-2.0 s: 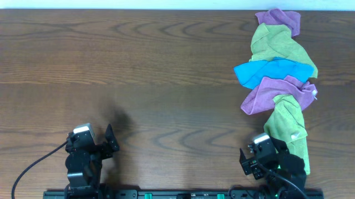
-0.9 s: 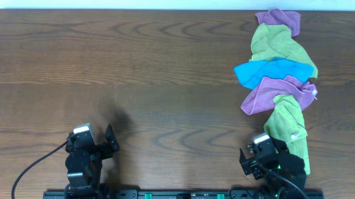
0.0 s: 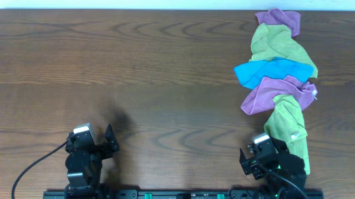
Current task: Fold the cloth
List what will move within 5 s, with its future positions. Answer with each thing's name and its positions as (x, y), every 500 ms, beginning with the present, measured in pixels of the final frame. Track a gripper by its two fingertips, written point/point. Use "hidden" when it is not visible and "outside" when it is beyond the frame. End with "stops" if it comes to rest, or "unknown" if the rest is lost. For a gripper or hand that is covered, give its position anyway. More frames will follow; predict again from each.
light green cloth: (287, 136) (287, 136) (287, 136) (287, 136) (287, 136) (287, 136) (287, 136) (287, 136) (289, 130) (175, 94) (178, 68)
robot's right gripper: (241, 150)/(268, 138) (241, 150)/(268, 138) (229, 142)/(254, 124) (234, 124)/(263, 110) (263, 107)/(288, 120) (267, 115)/(291, 128) (278, 111)/(300, 119) (287, 118)/(287, 118) (286, 83)/(286, 83) (191, 85)/(191, 85) (187, 41)/(187, 41)

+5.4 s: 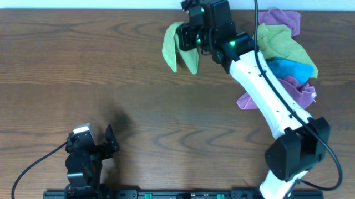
light green cloth: (180, 46) (174, 75) (172, 81) (172, 81) (172, 81) (172, 81) (172, 81) (172, 81) (174, 83) (179, 94) (185, 104)
robot's right gripper: (175, 34)/(175, 34) (159, 87)/(178, 75) (190, 67)/(208, 60) (188, 71)/(204, 65) (190, 73)/(203, 68) (192, 66)/(202, 63) (191, 66)/(203, 62) (190, 59)/(200, 54) (194, 63)/(196, 62) (203, 76)/(203, 76) (194, 112)/(208, 106)

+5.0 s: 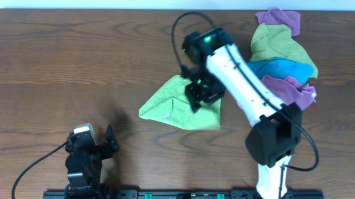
light green cloth: (185, 104) (186, 106) (186, 106) (186, 106) (186, 106) (186, 105) (187, 87) (194, 78) stops
robot's left gripper: (83, 132)/(110, 126) (83, 132)/(110, 126) (83, 132)/(110, 126) (83, 131)/(110, 126) (99, 129)/(121, 124) (99, 127)/(120, 121) (101, 130)/(121, 123) (113, 121)/(132, 115) (140, 105)/(163, 108) (163, 93)/(186, 102) (171, 81)/(193, 90)
robot's right gripper: (194, 112)/(208, 106) (182, 81)/(182, 81) (192, 86)/(192, 86) (211, 130)/(211, 130) (210, 99)/(210, 99) (207, 92)/(207, 92) (196, 65)/(196, 65) (201, 58)/(208, 58) (213, 42)/(225, 40) (243, 44)/(260, 42) (246, 52)/(262, 49)

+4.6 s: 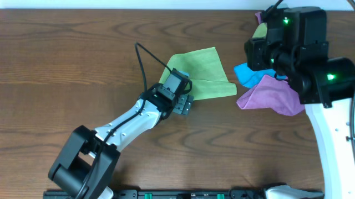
light green cloth: (194, 78) (194, 78) (194, 78) (194, 78) (194, 79) (195, 79) (196, 89) (196, 96) (195, 99) stops
robot's left gripper: (165, 91)/(187, 100) (169, 83)/(192, 93) (169, 89)/(188, 97) (169, 88)/(180, 92) (169, 87)/(180, 91) (175, 96)/(176, 97) (180, 125)/(181, 125) (173, 141)/(174, 142) (170, 144)/(171, 144) (172, 142)/(172, 142) (172, 141)/(173, 141)
robot's right gripper: (245, 47)/(262, 45) (246, 52)/(262, 50) (248, 55)/(263, 53) (249, 56)/(262, 55) (250, 56)/(261, 55) (251, 56)/(261, 55) (253, 56)/(263, 55) (252, 54)/(264, 53) (224, 60)/(224, 60) (195, 66)/(195, 66) (193, 76)/(193, 76)

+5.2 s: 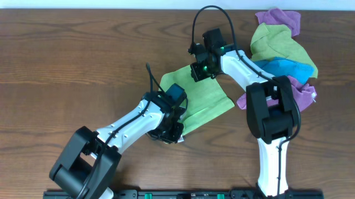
light green cloth: (194, 99) (195, 101) (194, 102) (194, 103) (194, 103) (194, 103) (194, 103) (192, 101) (183, 93) (182, 93) (176, 90)
robot's left gripper: (172, 141)/(172, 141) (165, 149)/(165, 150) (160, 145)/(169, 148) (157, 99)/(172, 102) (148, 98)/(168, 94) (170, 93)/(171, 93) (167, 92)/(168, 92) (165, 88)/(165, 88) (146, 65)/(146, 65) (165, 87)/(165, 87) (161, 85)/(162, 85)
robot's right gripper: (193, 75)/(193, 75) (202, 69)/(202, 69) (203, 68)/(203, 68) (206, 62)/(206, 62) (212, 61)/(220, 59) (220, 70)/(220, 70) (255, 56)/(255, 56) (256, 61)/(256, 61) (252, 64)/(252, 64) (253, 63)/(253, 63) (252, 67)/(252, 67)

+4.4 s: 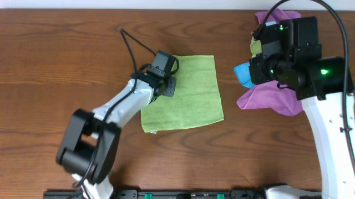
light green cloth: (183, 93) (177, 90) (171, 87) (171, 88) (172, 89) (172, 91) stops
robot's left gripper: (165, 85)/(165, 85) (164, 87)/(164, 87) (151, 79)/(151, 79) (154, 83)/(155, 83) (155, 84)/(155, 84) (154, 88)/(155, 88) (129, 90)/(138, 86) (123, 98)/(140, 87) (133, 91)/(145, 78) (130, 106)/(144, 94) (132, 103)/(142, 91)
robot's right gripper: (253, 63)/(253, 63) (253, 66)/(253, 66) (237, 76)/(237, 76) (195, 87)/(195, 87) (195, 92)/(195, 92) (201, 94)/(201, 94) (201, 94)/(201, 94) (202, 95)/(202, 95) (202, 95)/(202, 95) stops

